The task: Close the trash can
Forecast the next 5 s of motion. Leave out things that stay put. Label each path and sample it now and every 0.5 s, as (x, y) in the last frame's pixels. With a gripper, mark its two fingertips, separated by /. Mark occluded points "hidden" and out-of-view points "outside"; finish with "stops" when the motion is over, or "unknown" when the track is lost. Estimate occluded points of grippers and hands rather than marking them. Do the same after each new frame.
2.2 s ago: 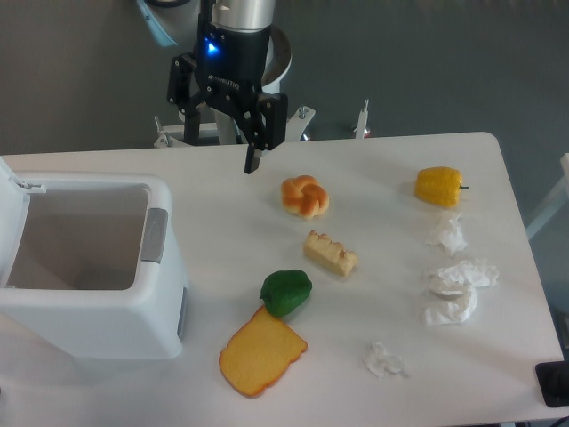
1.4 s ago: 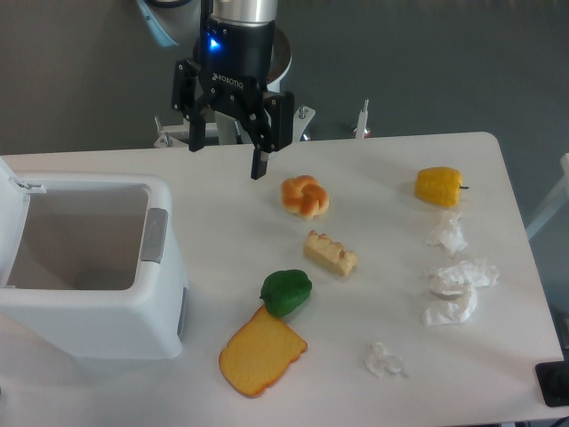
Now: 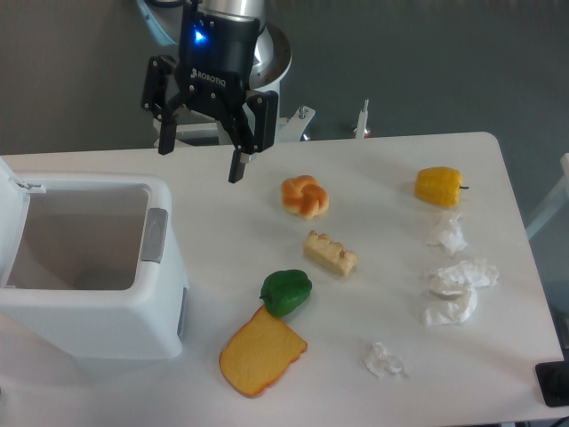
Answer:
gripper: (229, 179)/(165, 153) (218, 179)/(148, 151) (170, 190)/(89, 152) (76, 164)/outside outside outside outside outside outside outside outside

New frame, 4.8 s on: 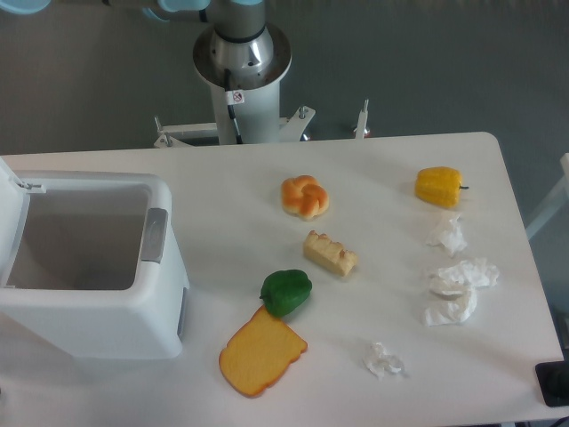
white trash can lid: (6, 215) (7, 212) (17, 212) (31, 212) (42, 216) (51, 221) (57, 225) (60, 229) (63, 231) stops
gripper: outside outside outside outside (11, 225)/outside (46, 234)/outside (61, 239)/outside (78, 242)/(11, 206) (82, 238)/(16, 203) (88, 232)/(22, 198) (89, 232)/(23, 198)

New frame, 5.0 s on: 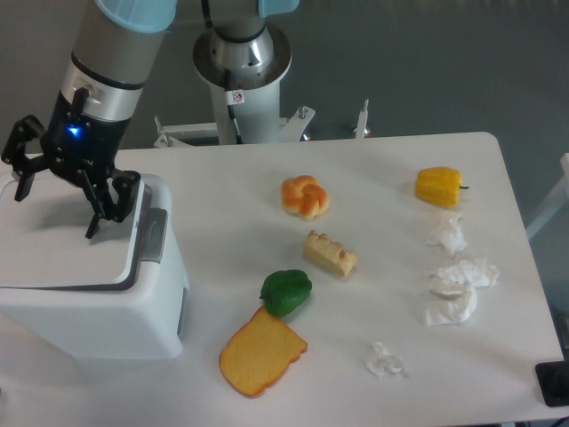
gripper: (89, 232)/(23, 198) (92, 235)/(26, 202) (94, 239)/(29, 206) (99, 239)/(33, 207) (101, 242)/(35, 210) (100, 243)/(35, 211) (100, 242)/(34, 212) (101, 242)/(34, 212) (102, 241)/(34, 212) (109, 240)/(42, 212) (112, 238)/(43, 210)

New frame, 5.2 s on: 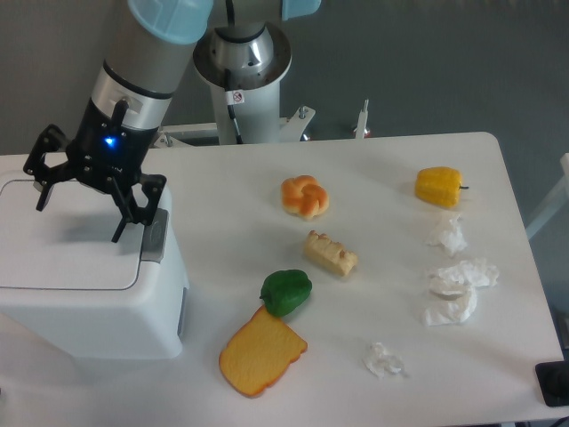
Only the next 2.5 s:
gripper: (112, 237)/(43, 207) (140, 239)/(73, 204) (261, 226)/(195, 197) (376, 203)/(312, 186) (411, 163)/(359, 144) (454, 124)/(408, 102)

